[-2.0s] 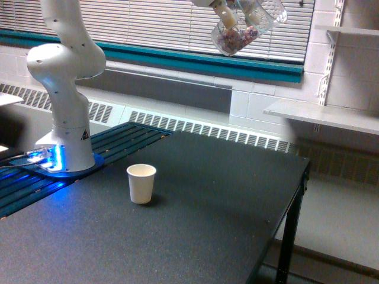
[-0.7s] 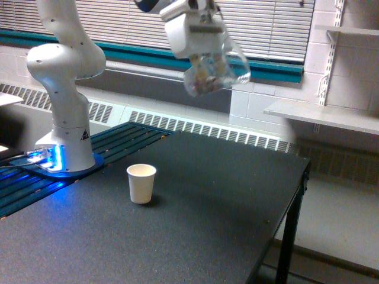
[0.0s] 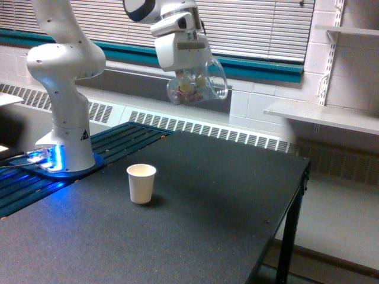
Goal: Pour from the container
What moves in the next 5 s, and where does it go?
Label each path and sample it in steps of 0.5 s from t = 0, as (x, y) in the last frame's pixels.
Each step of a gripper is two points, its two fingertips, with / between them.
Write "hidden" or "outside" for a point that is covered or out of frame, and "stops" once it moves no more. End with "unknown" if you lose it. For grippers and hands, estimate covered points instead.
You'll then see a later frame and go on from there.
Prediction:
clear plastic container: (197, 82) (186, 89) (175, 93) (161, 100) (156, 105) (150, 111) (143, 114) (143, 114) (141, 116) (138, 117) (135, 118)
purple wrapped candy: (194, 96) (181, 103) (171, 104) (160, 111) (154, 116) (149, 120) (141, 124) (141, 124) (139, 125) (135, 127) (132, 129)
red wrapped candy: (182, 96) (171, 103) (160, 105) (148, 110) (143, 114) (138, 118) (131, 120) (132, 120) (130, 121) (126, 121) (123, 122)
pink wrapped candy: (189, 98) (177, 105) (167, 106) (155, 112) (149, 116) (143, 120) (136, 122) (137, 122) (134, 124) (131, 125) (128, 126)
gripper: (195, 89)/(196, 89) (184, 97)/(185, 97) (173, 99)/(174, 99) (159, 106)/(160, 106) (153, 110)/(154, 109) (148, 115)/(150, 114) (141, 119)/(142, 118) (141, 118)/(143, 117) (139, 119)/(141, 118) (134, 120)/(136, 119) (131, 122)/(133, 121)

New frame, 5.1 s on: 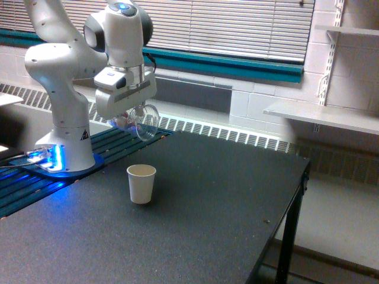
clear plastic container: (134, 119) (133, 121) (129, 124) (125, 126) (121, 129) (121, 131) (120, 132) (119, 134) (118, 135) (116, 137) (114, 140)
purple wrapped candy: (132, 129) (130, 131) (127, 134) (124, 136) (120, 139) (120, 141) (120, 143) (119, 145) (119, 146) (119, 151) (126, 166)
red wrapped candy: (122, 122) (120, 125) (117, 128) (114, 130) (111, 131) (111, 134) (112, 136) (112, 139) (111, 140) (112, 144) (123, 156)
pink wrapped candy: (128, 127) (127, 129) (126, 132) (128, 139) (131, 146) hidden hidden hidden hidden hidden hidden
gripper: (131, 122)/(133, 121) (130, 124)/(131, 123) (126, 127)/(128, 126) (119, 129)/(121, 128) (116, 131)/(118, 129) (113, 133)/(115, 132) (113, 135)/(115, 133) (114, 136)/(116, 135) (113, 137)/(115, 136) (110, 139)/(112, 137) (108, 141)/(110, 140)

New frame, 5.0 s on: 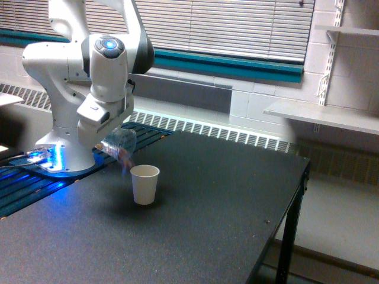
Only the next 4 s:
clear plastic container: (114, 140) (115, 144) (118, 144) (121, 147) (122, 147) (125, 145) (127, 141) (124, 134) (121, 127)
purple wrapped candy: (126, 166) (126, 198) stops
red wrapped candy: (123, 156) (130, 164) (132, 164) (139, 173) hidden hidden hidden hidden hidden
gripper: (108, 141)/(110, 140) (109, 147)/(111, 145) (112, 147)/(114, 146) (114, 149)/(116, 148) (114, 150)/(116, 148) (118, 148)/(120, 147) (123, 145)/(125, 143) (126, 141)/(127, 139) (122, 134)/(124, 132)

